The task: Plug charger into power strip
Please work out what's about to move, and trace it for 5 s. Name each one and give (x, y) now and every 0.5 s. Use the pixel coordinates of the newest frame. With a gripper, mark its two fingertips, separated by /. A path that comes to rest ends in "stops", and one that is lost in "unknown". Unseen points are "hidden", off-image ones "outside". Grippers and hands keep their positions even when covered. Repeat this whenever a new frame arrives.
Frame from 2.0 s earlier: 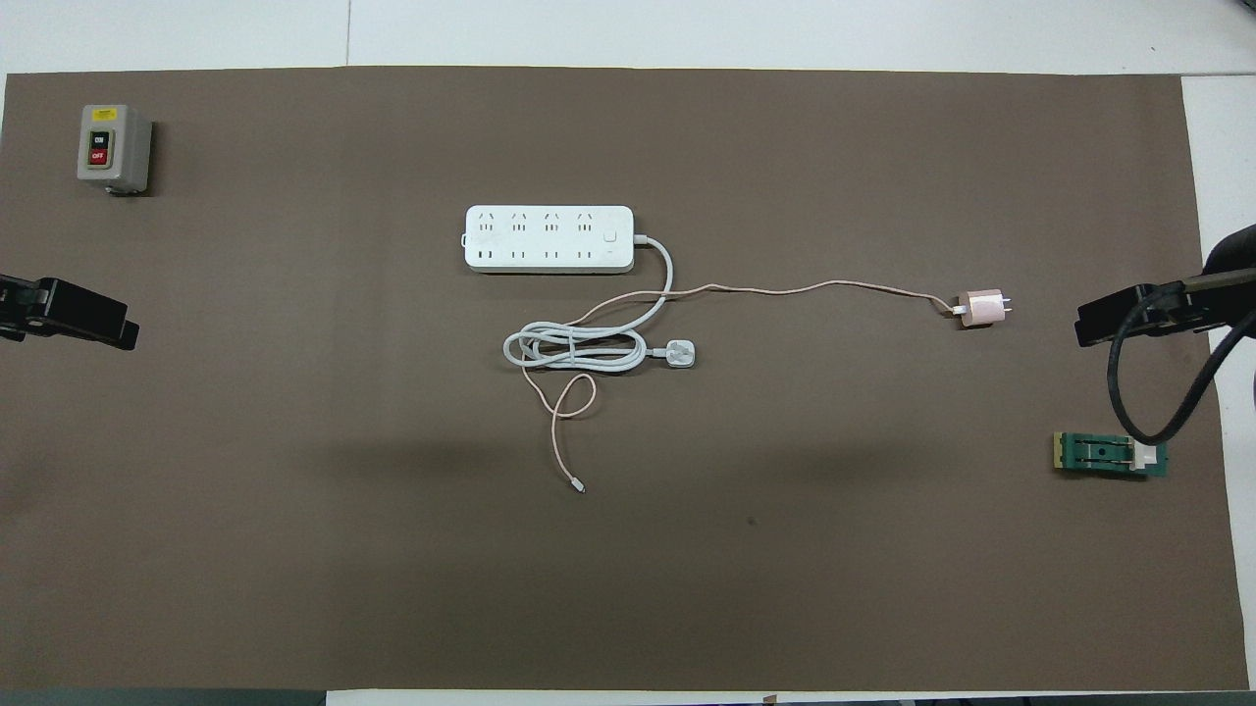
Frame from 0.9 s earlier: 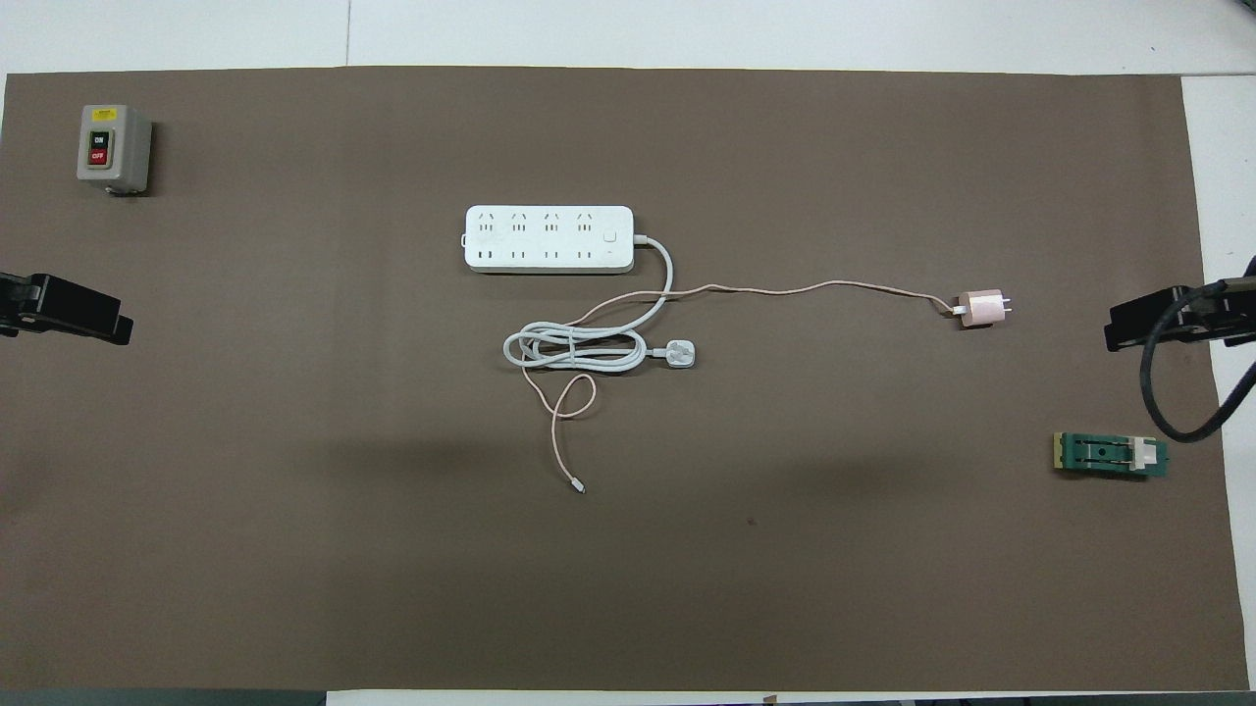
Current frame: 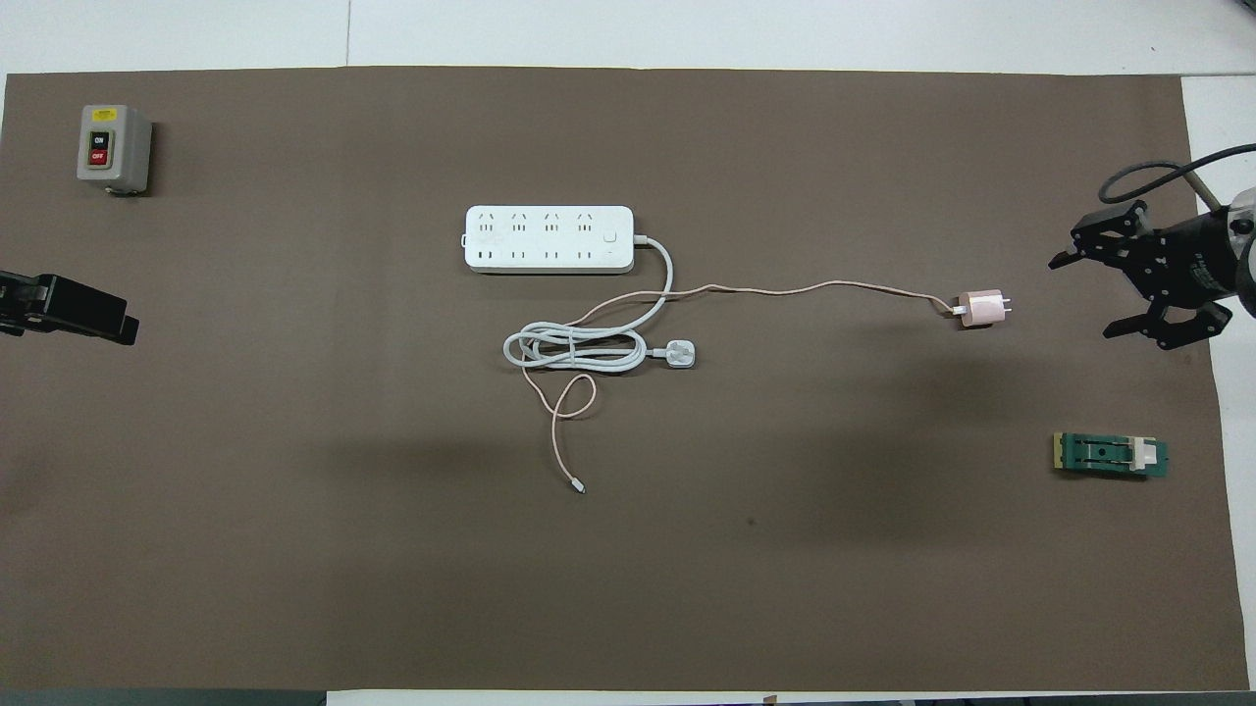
pink charger with cable: (981, 308) (981, 308) (981, 308) (981, 308) (981, 308) (979, 308) (946, 295) (836, 270) (684, 287) (585, 310) (524, 326)
robot's left gripper: (123, 331)/(18, 324) (123, 331)/(18, 324) (122, 328)/(17, 321) (117, 328)/(12, 322) (118, 328)/(12, 322) (121, 327)/(16, 321) (127, 318)/(25, 314) (156, 289)/(99, 295) (267, 245)/(255, 275) (331, 261)/(340, 290) (394, 341)/(404, 363)
robot's right gripper: (1102, 328)/(1051, 265) (1027, 333)/(999, 267) (1002, 342)/(979, 278) (1001, 335)/(981, 271) (991, 336)/(972, 281) (983, 323)/(971, 292) (961, 311)/(946, 279) (845, 284)/(830, 247) (688, 314)/(675, 274) (581, 335)/(574, 293) (527, 352)/(523, 310)

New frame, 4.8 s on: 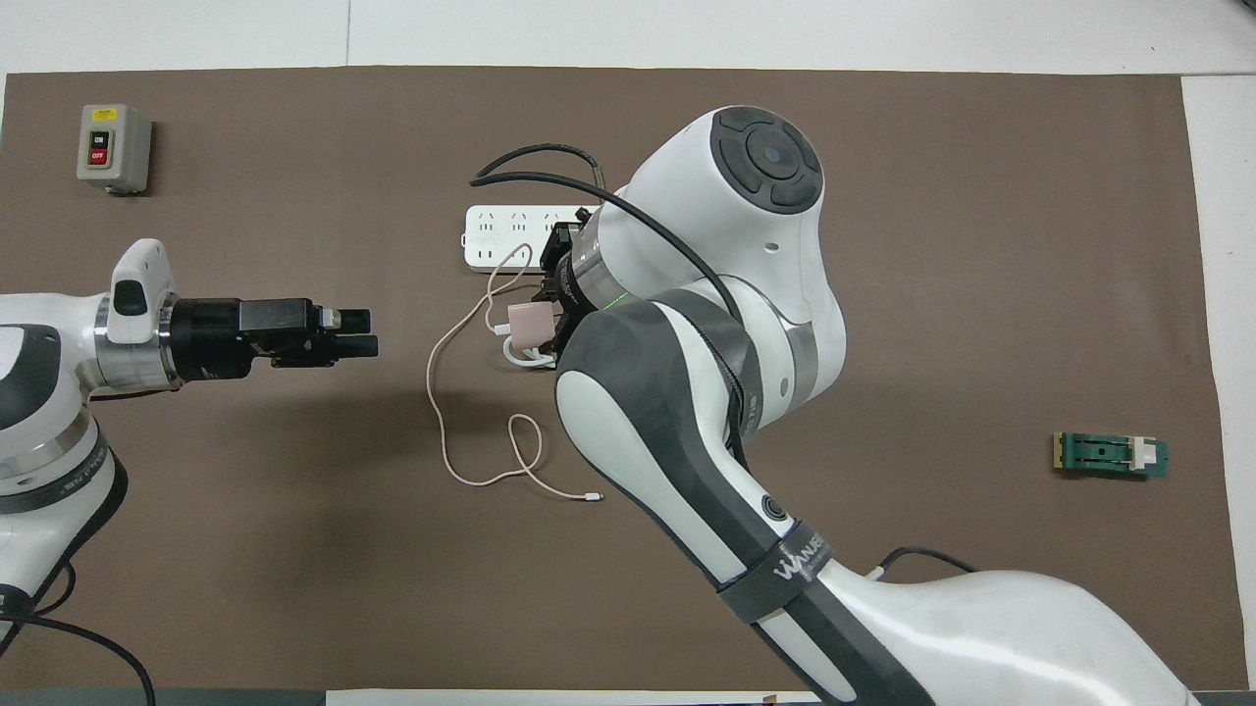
pink charger with cable: (530, 324) (516, 329) (502, 333) (504, 333) (506, 333) (507, 332) (508, 331) (505, 324) (479, 300) (412, 270) (363, 244)
robot's left gripper: (369, 322)/(376, 345) (451, 353)/(460, 368) (489, 358)/(493, 367) (490, 343)/(497, 352) (495, 343)/(502, 351) (514, 346)/(517, 351) (514, 344)/(516, 347) (513, 342)/(514, 345) (491, 317)/(493, 321) (422, 285)/(424, 288) (361, 255)/(357, 255)
robot's right gripper: (546, 348)/(540, 305) (521, 353)/(519, 310) (518, 358)/(515, 316) (519, 357)/(517, 315) (519, 357)/(517, 315) (520, 357)/(518, 315) (522, 356)/(520, 313) (522, 356)/(519, 311) (533, 372)/(529, 288) (630, 324)/(622, 241) (780, 299)/(740, 220)

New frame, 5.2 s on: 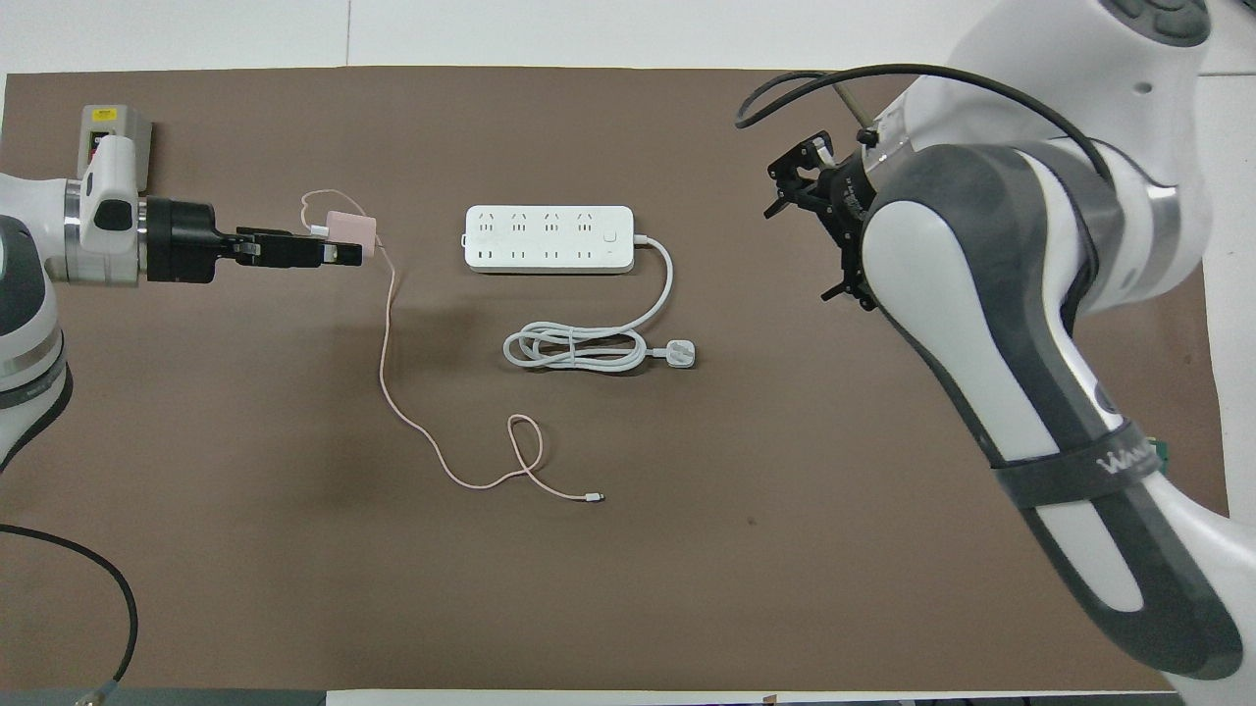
pink charger with cable: (351, 235) (370, 224) (397, 211) (451, 213) (472, 225) (477, 230) (477, 233) (479, 235) (479, 239) stops
robot's left gripper: (356, 252)/(349, 250) (374, 250)/(362, 238) (384, 237)/(374, 216) (450, 234)/(443, 211) (455, 243)/(450, 219) (460, 242)/(456, 219) (463, 247)/(459, 224) (464, 250)/(460, 227) (465, 257)/(461, 234) stops
robot's right gripper: (830, 289)/(778, 215) (991, 254)/(910, 206) (1106, 215)/(1007, 212) (1161, 265)/(1055, 266) (1174, 327)/(1069, 325) (1201, 322)/(1091, 321) (1200, 339)/(1090, 339) stops

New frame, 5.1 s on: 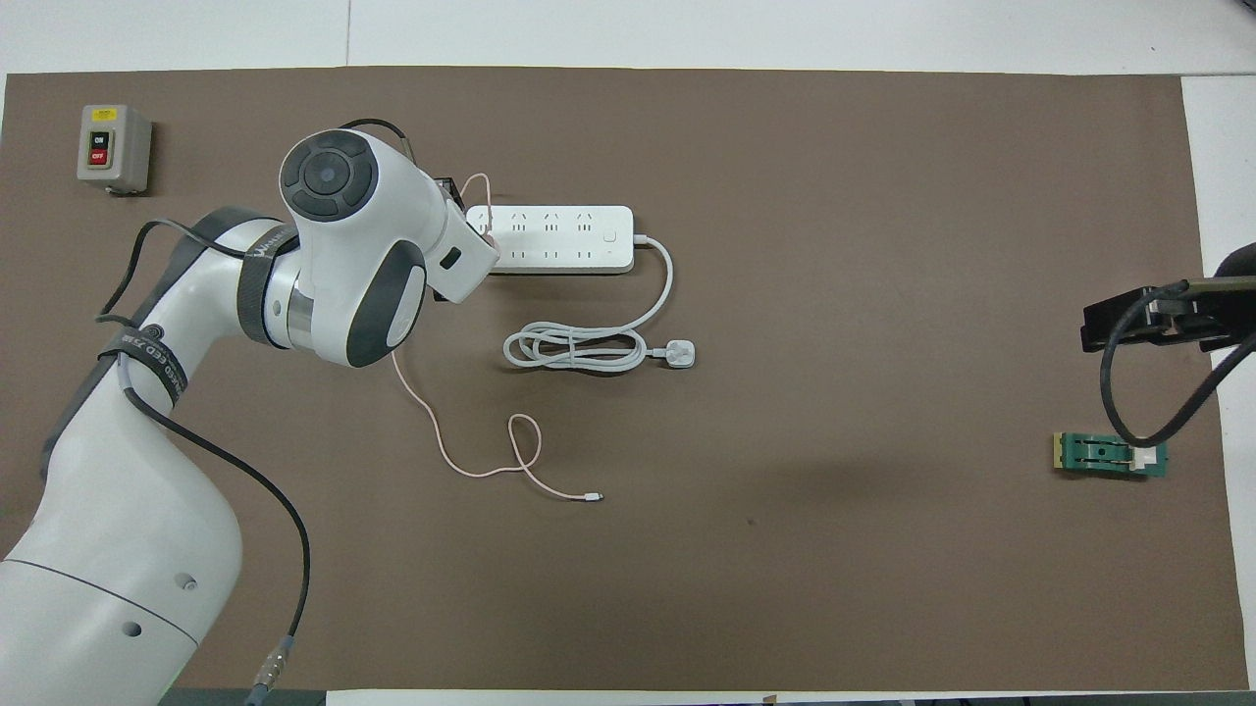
robot's left gripper: (467, 262)/(465, 239) (468, 263)/(467, 240) (467, 262)/(465, 240) (468, 262)/(467, 239) (468, 261)/(469, 238) (468, 262)/(468, 240) (468, 263)/(468, 240) (468, 262)/(469, 240) (473, 267)/(474, 242) (480, 276)/(478, 211) (404, 223)/(380, 145)

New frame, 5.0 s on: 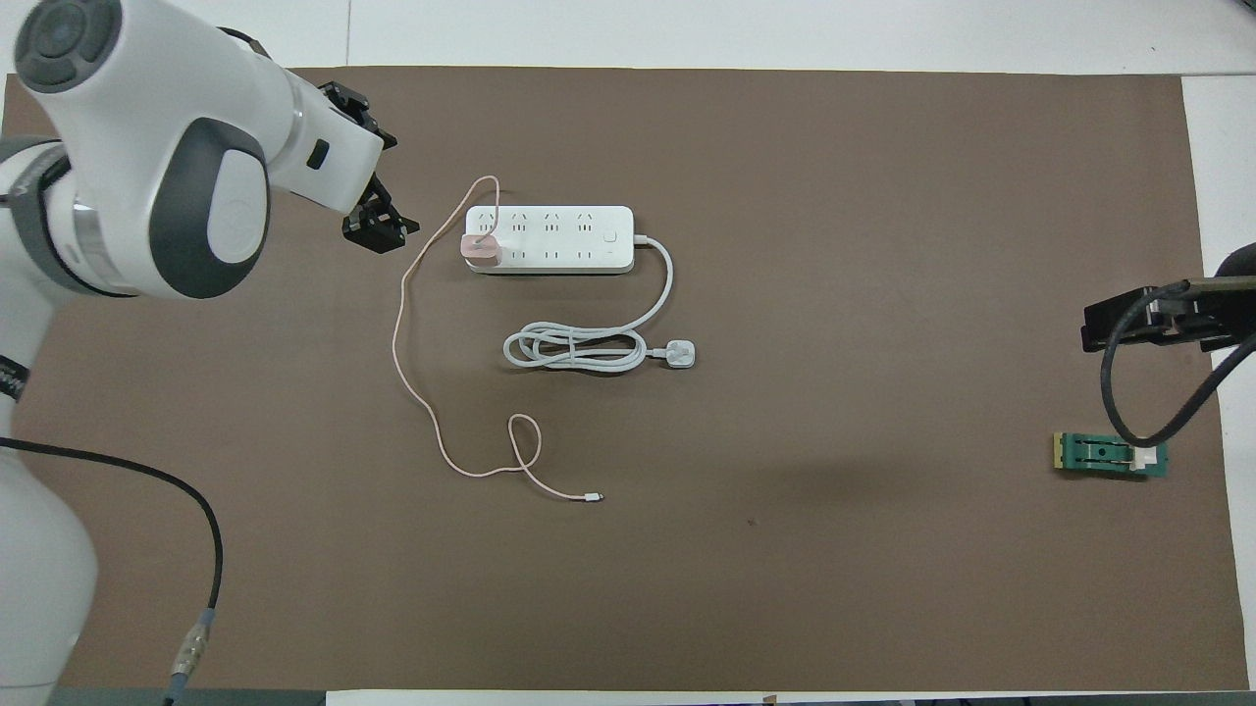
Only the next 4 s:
robot's left gripper: (408, 224)/(385, 145) (313, 256)/(265, 178) (191, 302)/(115, 242) (158, 289)/(52, 268) (106, 304)/outside (69, 334)/outside (63, 362)/outside (90, 346)/outside (81, 328)/outside

